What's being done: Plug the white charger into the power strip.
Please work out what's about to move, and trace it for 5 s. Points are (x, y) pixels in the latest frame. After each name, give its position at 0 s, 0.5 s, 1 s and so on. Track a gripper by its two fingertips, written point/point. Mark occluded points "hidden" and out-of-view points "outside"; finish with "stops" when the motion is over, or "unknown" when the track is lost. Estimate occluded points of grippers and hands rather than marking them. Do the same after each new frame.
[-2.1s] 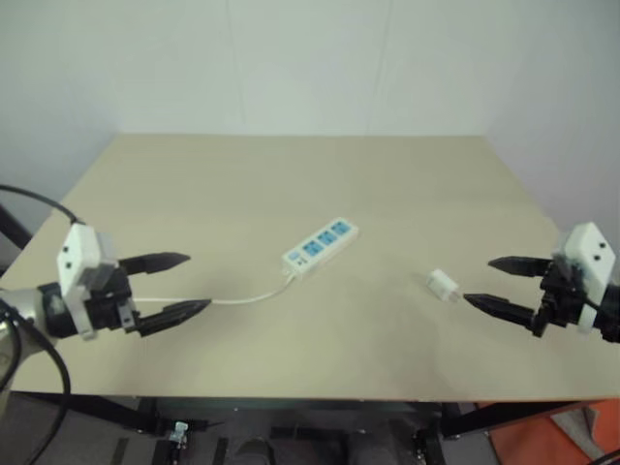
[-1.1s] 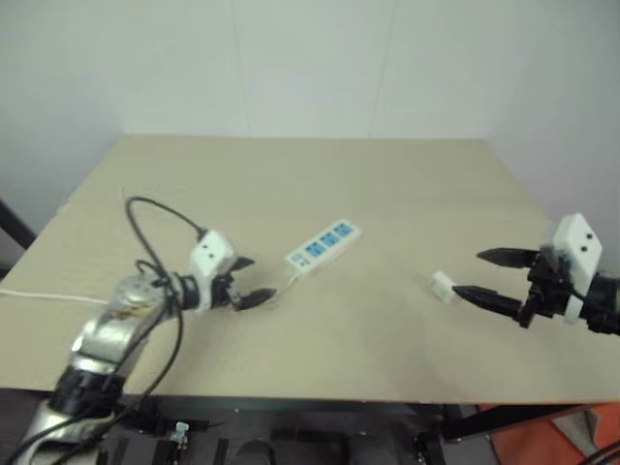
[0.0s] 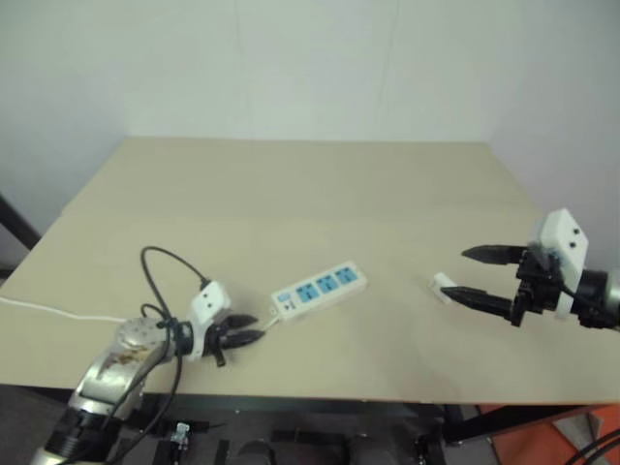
white power strip with blue sockets: (320, 292) (320, 292) (320, 292) (331, 300) (342, 329) (346, 330) (351, 333) (353, 339) stops
white charger: (448, 289) (448, 289) (448, 289) (448, 289) (448, 289) (448, 289) (448, 289) (448, 289) (445, 284) (426, 272) (364, 263)
left gripper: (259, 320)/(266, 332) (288, 286)/(305, 322) (296, 286)/(313, 320) (306, 290)/(320, 321) (316, 309)/(322, 347) (321, 310)/(326, 347) (326, 312)/(330, 350) stops
right gripper: (461, 253)/(440, 289) (454, 250)/(433, 285) (451, 247)/(430, 282) (447, 243)/(426, 279) (436, 243)/(419, 278) (436, 239)/(414, 267) (445, 249)/(421, 273) (446, 264)/(423, 285) (442, 273)/(423, 289) (421, 262)/(407, 274) (358, 250)/(347, 261)

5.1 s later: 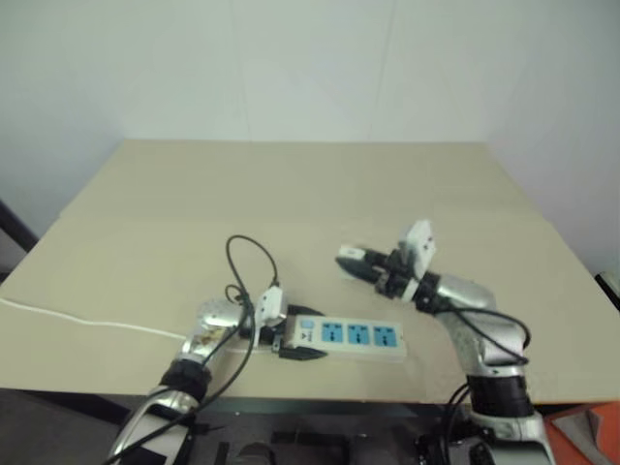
white charger: (352, 262) (336, 293) (330, 313) (328, 314) (331, 317) stops
left gripper: (325, 315)/(327, 354) (322, 314)/(325, 354) (321, 315)/(324, 355) (321, 315)/(324, 355) (323, 316)/(326, 355) (325, 317)/(331, 357) (325, 318)/(330, 357) (322, 314)/(325, 355) (305, 301)/(305, 346) (266, 288)/(268, 334) (239, 281)/(246, 326)
right gripper: (345, 248)/(335, 259) (328, 278)/(321, 294) (322, 297)/(315, 315) (318, 299)/(312, 316) (322, 303)/(316, 320) (330, 307)/(324, 326) (331, 308)/(326, 336) (331, 307)/(328, 350) (355, 296)/(353, 338) (409, 279)/(404, 321) (429, 283)/(422, 325)

